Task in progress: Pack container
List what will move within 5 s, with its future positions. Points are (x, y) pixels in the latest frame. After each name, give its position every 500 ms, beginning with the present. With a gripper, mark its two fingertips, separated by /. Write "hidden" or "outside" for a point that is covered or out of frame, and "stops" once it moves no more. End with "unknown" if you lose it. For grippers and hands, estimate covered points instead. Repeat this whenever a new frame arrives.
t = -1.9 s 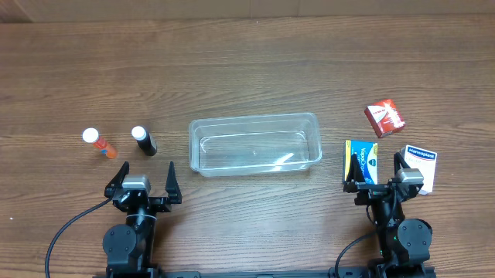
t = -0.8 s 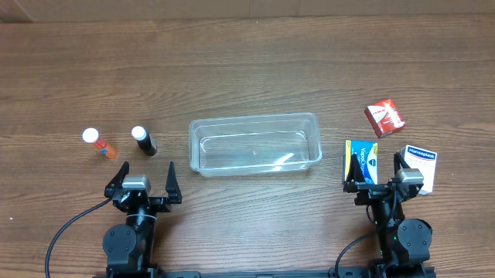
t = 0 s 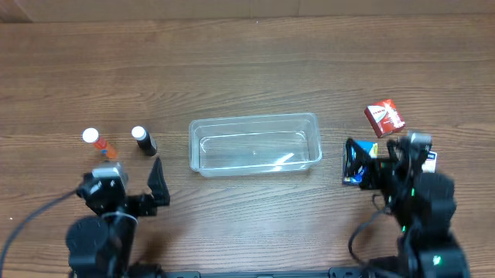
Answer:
dark bottle with white cap: (145, 141) hidden (145, 141) (148, 141) (182, 140) (206, 141) (203, 143) stops
robot's left gripper: (111, 162)/(160, 159) (108, 133)/(156, 126) (129, 136)/(168, 129) (143, 137)/(153, 136) (170, 117)/(180, 117) (201, 135)/(209, 134) (194, 142)/(220, 140) (95, 116)/(146, 102) (76, 152)/(115, 131) (88, 147)/(106, 138) (91, 144)/(101, 139)
robot's right gripper: (345, 142)/(386, 141) (341, 127)/(384, 129) stops

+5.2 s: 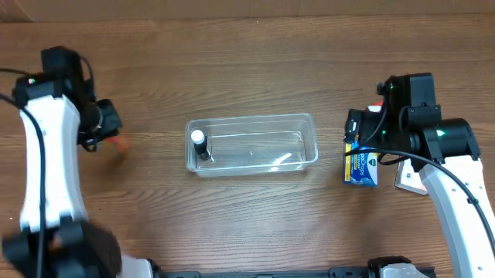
orange tube with white cap: (111, 137) (196, 156) (198, 155) (198, 158) stops
blue and yellow VapoDrops box: (360, 163) (360, 163) (360, 163) (360, 163) (360, 163) (360, 163) (360, 163) (362, 161) (340, 152) (303, 141) (292, 142)
robot's left gripper: (102, 139)/(111, 134) (189, 160)/(199, 159) (196, 150)/(205, 149) (189, 161)/(211, 160) (165, 144)/(209, 141) (118, 141)/(166, 128) stops
robot's right gripper: (345, 131)/(388, 133) (362, 132)/(410, 138) (360, 132)/(408, 138) (360, 133)/(408, 138) (360, 133)/(408, 139) (352, 152)/(392, 159) (339, 169)/(375, 174) (343, 169)/(371, 173) (318, 132)/(350, 129) (281, 147)/(308, 144) (278, 149)/(311, 144)

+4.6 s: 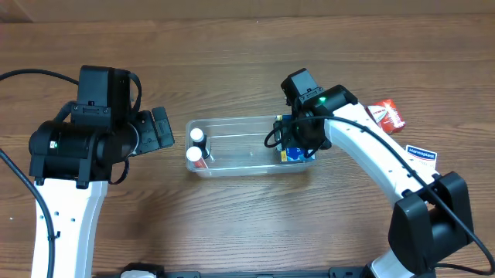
blue and yellow VapoDrops box: (295, 139) (291, 142) (287, 145) stops
white Hansaplast box: (417, 170) (417, 170) (417, 170) (412, 162) (406, 153) (400, 144) (299, 133) (254, 141) (253, 147) stops
robot's right gripper: (280, 149)/(309, 145) (285, 135)/(323, 131) (428, 149)/(469, 173) (402, 161)/(440, 178) (399, 166)/(428, 180) (381, 142)/(410, 150) (279, 140)/(301, 134) (245, 152)/(268, 149) (256, 154)/(256, 154) (255, 163)/(255, 163) (242, 158)/(242, 158)

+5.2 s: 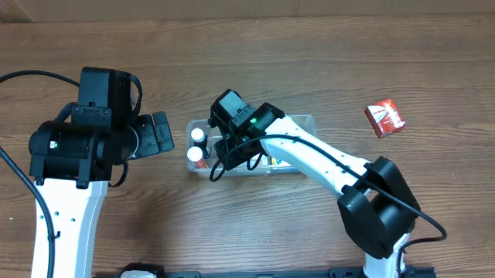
small red box: (384, 118) (384, 118) (384, 118) (384, 118) (381, 116) (377, 117) (377, 118) (362, 112) (315, 114) (250, 142) (226, 154)
robot's left gripper: (117, 146)/(166, 133) (117, 146)/(166, 133) (92, 139)/(141, 123) stops
robot's right gripper: (229, 161)/(229, 161) (240, 158)/(241, 157) (368, 79)/(415, 78) (367, 124)/(402, 117) (363, 127)/(397, 120) (362, 123)/(396, 117) (365, 121)/(387, 117) (366, 121)/(388, 120) (257, 138)/(278, 130) (216, 157)/(236, 151) (212, 160)/(239, 153)

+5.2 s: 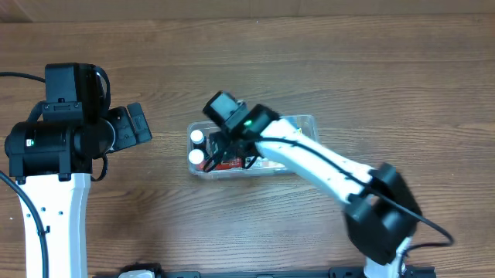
robot's left gripper: (93, 140)/(143, 124) (116, 124)/(160, 112) (121, 158)/(168, 158) (120, 180)/(168, 180) (121, 180)/(169, 181) (121, 180)/(169, 181) (121, 180)/(169, 181) (134, 165)/(178, 169) (130, 163)/(173, 164) stops
robot's right gripper: (222, 155)/(251, 147) (368, 83)/(412, 93) (372, 149)/(416, 164) (369, 156)/(412, 171) (354, 155)/(395, 153) (345, 161)/(388, 154) stops

